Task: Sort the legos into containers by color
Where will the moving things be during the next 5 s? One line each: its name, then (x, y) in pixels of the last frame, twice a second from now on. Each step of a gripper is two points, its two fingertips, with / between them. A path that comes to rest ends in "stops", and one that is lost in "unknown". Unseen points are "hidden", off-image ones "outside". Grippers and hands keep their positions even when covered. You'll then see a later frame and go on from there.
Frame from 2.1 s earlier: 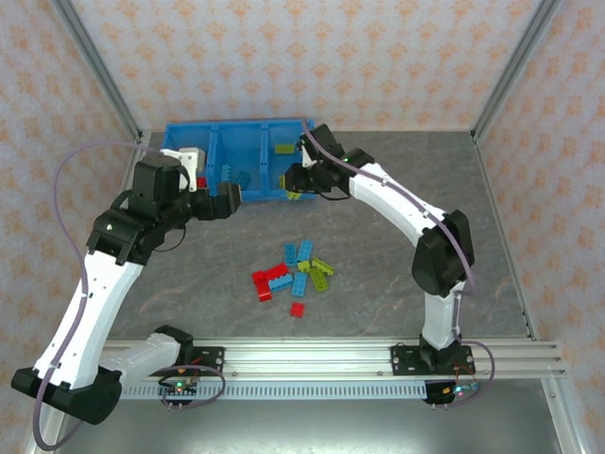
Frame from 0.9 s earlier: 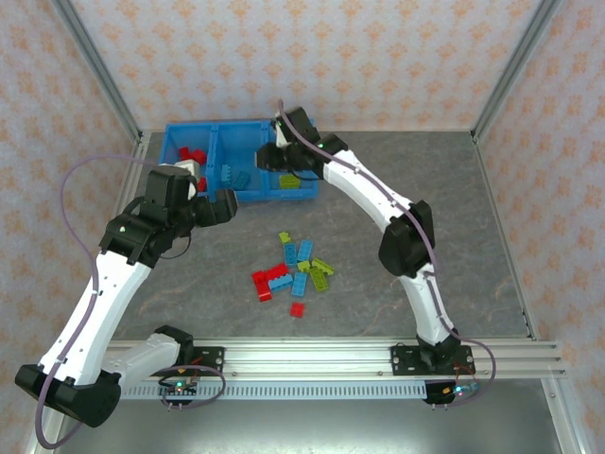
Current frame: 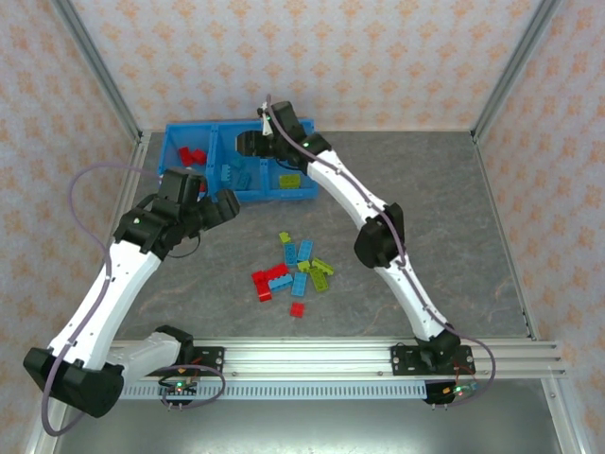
small green lego: (285, 237) (285, 237) (285, 237) (285, 237) hidden (305, 180) (304, 183) hidden (303, 184) stops
robot's left gripper: (196, 219)/(230, 203) (246, 233)/(278, 223) (273, 238)/(294, 231) (281, 235)/(288, 233) (281, 144)/(289, 141) (280, 151)/(293, 148) (288, 157)/(304, 155) (276, 234)/(291, 233) (279, 248)/(299, 246) (280, 253)/(288, 253) (240, 157)/(250, 153)
robot's right gripper: (239, 144)/(258, 144) (317, 177)/(344, 178) (353, 215)/(388, 215) (343, 238)/(372, 233) (342, 240)/(371, 233) (349, 237)/(379, 229) (344, 239)/(373, 232) (342, 242)/(371, 236) (342, 242)/(372, 236) (342, 242)/(372, 236) (339, 238)/(368, 232)

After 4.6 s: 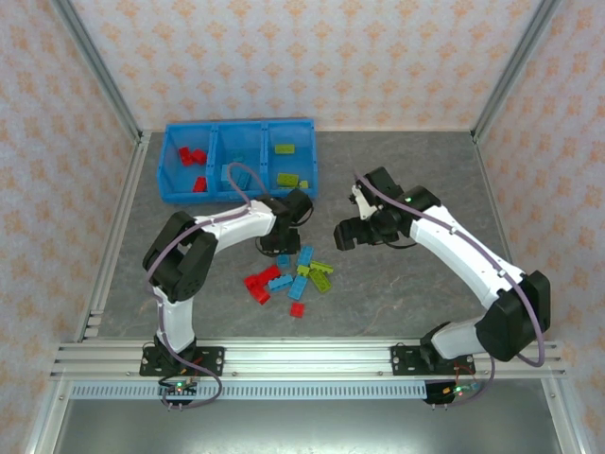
blue rectangular lego: (283, 256) hidden hidden (246, 162) stops
small red lego: (251, 282) (251, 282) (251, 282) (251, 282) hidden hidden hidden hidden hidden (199, 167) hidden
robot's left gripper: (278, 251)/(287, 250) (233, 144)/(242, 140) (231, 144)/(247, 138) (215, 198)/(233, 189) (230, 292)/(253, 278) (241, 286)/(258, 275) (241, 287)/(249, 282) (204, 208)/(211, 200) (188, 162)/(194, 155) (182, 163)/(195, 151) (204, 197)/(229, 193)
robot's right gripper: (342, 242)/(371, 236) (340, 238)/(368, 232) (346, 236)/(376, 230) (341, 234)/(370, 229) (337, 236)/(366, 231) (337, 236)/(366, 231) (337, 236)/(365, 232) (330, 239)/(357, 234) (334, 236)/(363, 230) (331, 237)/(359, 233) (312, 264)/(338, 254)

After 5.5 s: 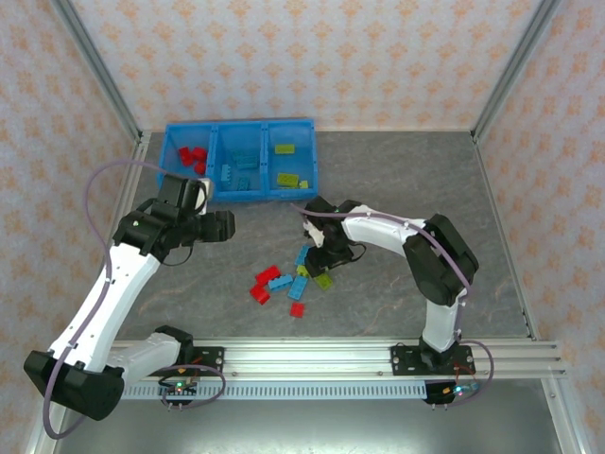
long green lego: hidden (321, 266) (322, 266) (324, 265) hidden (275, 165) (276, 172) (277, 178) stops
long red lego: (268, 275) (268, 275) (268, 275) (268, 275) (268, 275) (268, 275) (268, 275) (268, 275) (259, 256) (234, 209) (209, 162)
robot's left gripper: (202, 224)/(229, 223) (205, 228)/(231, 227) (206, 233)/(232, 231) (206, 235)/(232, 233) (206, 235)/(231, 231) (205, 234)/(229, 226) (214, 251)/(238, 242) (243, 278)/(271, 268) (258, 278)/(279, 268) (256, 260)/(272, 251) (197, 163)/(210, 150)
robot's right gripper: (315, 274)/(331, 266) (309, 264)/(325, 257) (312, 266)/(330, 258) (319, 264)/(328, 259) (301, 212)/(310, 209) (270, 149)/(281, 149) (284, 151)/(301, 150) (332, 202)/(360, 199) (338, 210)/(367, 206) (322, 229)/(347, 224) (315, 229)/(339, 224)

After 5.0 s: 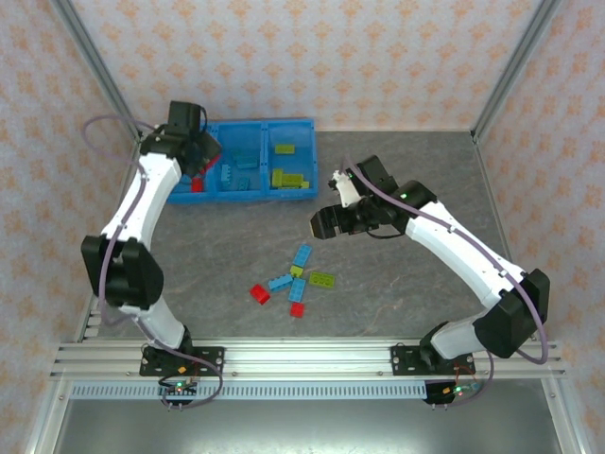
long red lego: (209, 162) (198, 163) (199, 170) (204, 170) hidden (204, 170) stops
blue rectangular lego: (302, 255) (302, 255) (302, 255) (302, 255) (303, 255) (304, 253) hidden hidden hidden (255, 164) (255, 164)
robot's left gripper: (197, 164)/(211, 151) (179, 162)/(194, 147) (162, 145)/(182, 126) (185, 162)/(214, 152) (184, 202)/(218, 205) (189, 236)/(222, 237) (179, 240)/(213, 240) (181, 240)/(216, 240) (184, 242)/(218, 242) (206, 263)/(234, 254) (234, 296)/(258, 280)
robot's right gripper: (315, 229)/(339, 224) (317, 226)/(343, 221) (312, 232)/(337, 227) (310, 228)/(335, 226) (291, 251)/(318, 253) (304, 249)/(311, 251) (286, 209)/(293, 209) (241, 155)/(247, 153) (236, 161)/(254, 153) (273, 156)/(295, 151) (331, 216)/(357, 214)

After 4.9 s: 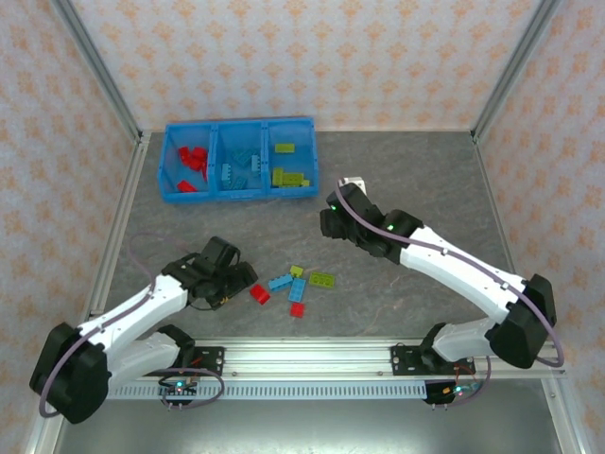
red rectangular lego: (259, 294) (257, 296) (256, 298) (256, 299) (256, 299) hidden hidden (186, 172) hidden (186, 172) (186, 172)
long green lego: (321, 279) (321, 279) (321, 279) (321, 279) (321, 279) (321, 279) (321, 279) (321, 279) (321, 279) (321, 279) (318, 237)
robot's left gripper: (228, 295)/(251, 279) (244, 295)/(261, 285) (244, 295)/(257, 287) (240, 310)/(264, 288) (251, 307)/(259, 299) (232, 225)/(239, 217) (182, 161)/(191, 154) (175, 160)/(191, 147) (235, 198)/(263, 203) (249, 211)/(274, 233) (238, 206)/(267, 227)
robot's right gripper: (328, 216)/(352, 214) (327, 208)/(356, 205) (329, 217)/(358, 214) (330, 220)/(359, 218) (335, 226)/(364, 226) (301, 241)/(326, 240) (310, 236)/(336, 237) (320, 238)/(347, 241) (311, 266)/(340, 270) (315, 276)/(336, 278) (319, 231)/(337, 234)

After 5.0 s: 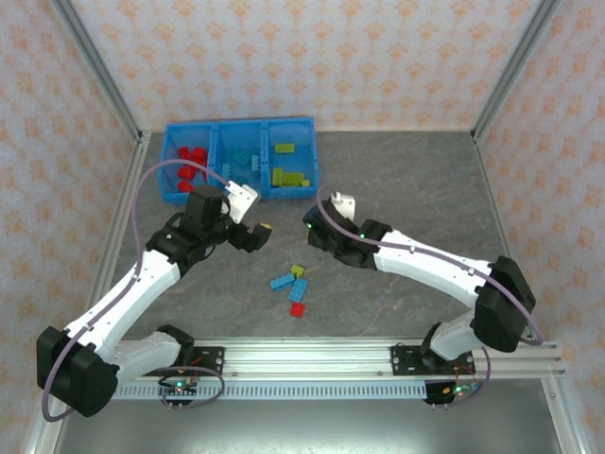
long green lego: (318, 237) hidden hidden (291, 159) (291, 159) (291, 159) hidden hidden hidden (291, 159) (291, 159)
small green lego: (297, 270) (297, 270) (297, 270) (297, 270) hidden hidden hidden (302, 167) (303, 175) stops
robot's left gripper: (238, 206)/(267, 227) (225, 201)/(256, 220) (225, 202)/(256, 222) (242, 214)/(275, 221) (282, 264)/(307, 268) (292, 269)/(303, 271) (286, 203)/(296, 204) (286, 148)/(306, 150) (269, 169)/(291, 174) (270, 263)/(287, 279) (275, 276)/(286, 286)
robot's right gripper: (319, 230)/(337, 232) (288, 150)/(307, 151) (280, 145)/(308, 142) (346, 192)/(378, 195) (359, 251)/(386, 262) (357, 254)/(382, 265) (332, 266)/(358, 274) (344, 257)/(370, 266) (343, 258)/(369, 266) (335, 256)/(363, 264) (336, 256)/(363, 264)

